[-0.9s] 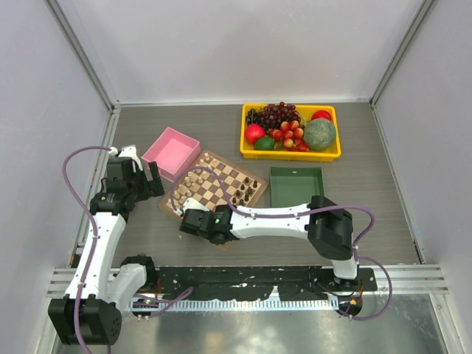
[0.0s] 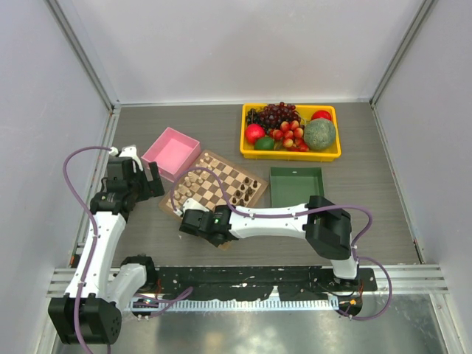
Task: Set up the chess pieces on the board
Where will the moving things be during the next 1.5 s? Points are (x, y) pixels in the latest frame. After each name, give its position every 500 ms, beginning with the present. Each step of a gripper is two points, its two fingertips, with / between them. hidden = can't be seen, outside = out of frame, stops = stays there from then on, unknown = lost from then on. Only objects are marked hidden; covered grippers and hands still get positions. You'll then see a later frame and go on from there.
robot's left gripper: (135, 192)/(161, 186) (134, 192)/(160, 186) (124, 196)/(150, 186) (122, 191)/(148, 180)
robot's right gripper: (217, 235)/(222, 228) (209, 221)/(225, 202) (302, 155)/(330, 156) (341, 161)/(367, 171)

